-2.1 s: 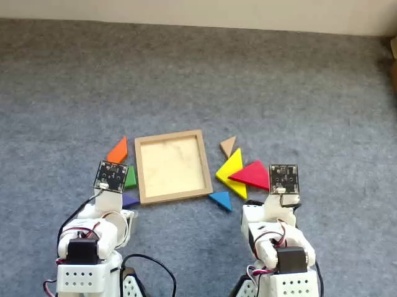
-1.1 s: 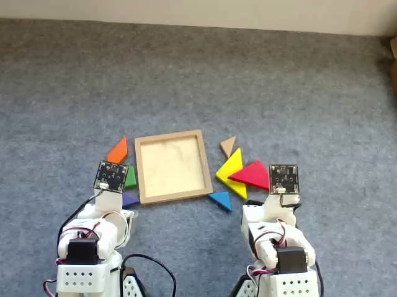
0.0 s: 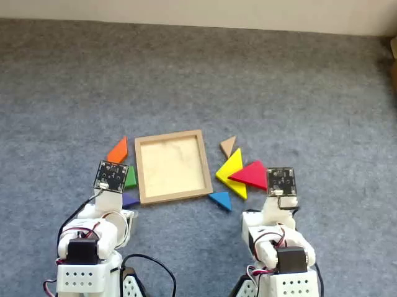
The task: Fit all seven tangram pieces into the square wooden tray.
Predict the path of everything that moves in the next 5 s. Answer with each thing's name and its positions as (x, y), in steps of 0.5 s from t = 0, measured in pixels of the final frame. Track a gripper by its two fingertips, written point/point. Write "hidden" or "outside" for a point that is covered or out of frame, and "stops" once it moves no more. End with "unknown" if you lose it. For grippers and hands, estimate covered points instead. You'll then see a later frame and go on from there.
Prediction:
large red triangle: (254, 176) (254, 176) (254, 176) (254, 176) (254, 176) (258, 181) (260, 185) stops
right gripper: (265, 209)/(270, 209) (270, 184)/(275, 185) (271, 174)/(276, 175) (264, 158)/(269, 159) (245, 156)/(249, 155) (245, 168)/(250, 167) (251, 168)/(256, 168) (251, 160)/(256, 159) (231, 171)/(238, 170) (222, 169)/(243, 164) (222, 169)/(246, 164)

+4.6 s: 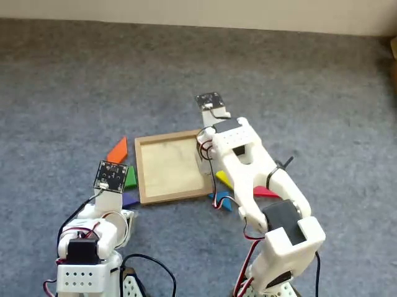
large yellow triangle: (233, 173) (234, 174) (235, 175) (236, 175) (238, 174) (235, 167) (215, 168) hidden (193, 158) (193, 160) (193, 162)
right gripper: (221, 167)/(245, 162) (222, 170)/(247, 165) (223, 172)/(248, 167) (226, 173)/(249, 169) (230, 170)/(248, 167) (227, 164)/(244, 160) (204, 165)/(222, 159) (190, 160)/(208, 155) (184, 157)/(202, 152) stops

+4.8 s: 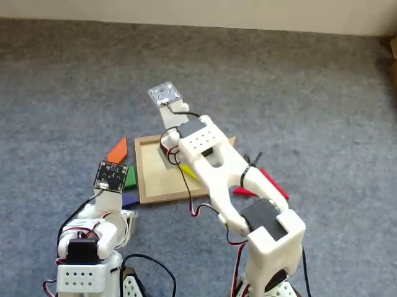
large red triangle: (261, 186) (261, 186) (261, 186) (261, 186) (261, 186) (261, 186) (261, 186) (261, 185) (261, 184) (261, 189) (262, 197)
right gripper: (185, 158)/(202, 152) (183, 162)/(203, 155) (212, 169)/(227, 166) (240, 177)/(250, 176) (269, 184)/(274, 186) (274, 217)/(279, 220) (278, 198)/(283, 200) (281, 179)/(286, 181) (273, 169)/(278, 171) (256, 184)/(261, 186) (261, 201)/(266, 202)

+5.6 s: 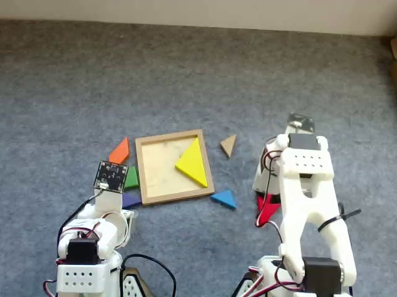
large red triangle: (267, 202) (267, 202) (267, 202) (267, 202) (268, 202) (268, 201) (268, 201) (269, 200) (261, 193) (243, 180) hidden
right gripper: (278, 197)/(283, 198) (269, 189)/(276, 193) (260, 190)/(274, 199) (254, 196)/(276, 211) (256, 194)/(276, 209) (257, 194)/(277, 208) (259, 193)/(278, 206) (260, 192)/(278, 205) (253, 186)/(271, 197) (235, 175)/(255, 181) (222, 174)/(241, 168)

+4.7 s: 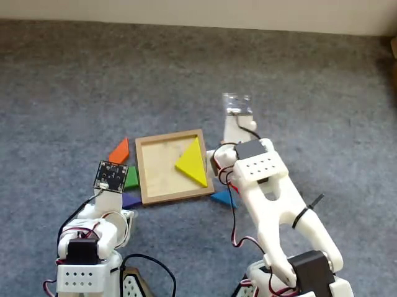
large red triangle: (235, 176) hidden hidden hidden hidden hidden hidden (182, 144) (175, 146) (170, 147) (168, 148)
right gripper: (228, 174)/(248, 175) (218, 173)/(236, 164) (209, 170)/(221, 155) (199, 160)/(205, 142) (190, 156)/(193, 138) (181, 155)/(182, 137) (178, 157)/(182, 134) (203, 142)/(210, 137) (194, 148)/(198, 145) (189, 150)/(193, 147) (190, 152)/(194, 148)

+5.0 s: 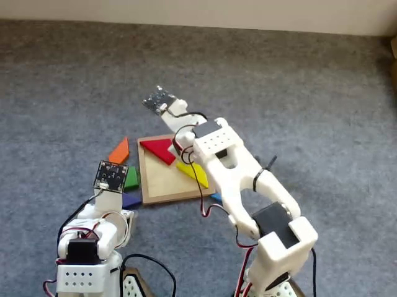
large red triangle: (168, 148) (165, 148) (166, 148) (171, 149) (171, 149) (178, 150) stops
right gripper: (190, 152)/(194, 148) (185, 162)/(189, 158) (200, 166)/(204, 162) (202, 160)/(205, 157) (187, 169)/(190, 165) (193, 166)/(197, 162) (210, 160)/(214, 158) (226, 154)/(231, 154) (235, 148)/(241, 148) (231, 142)/(240, 142) (226, 136)/(239, 136)

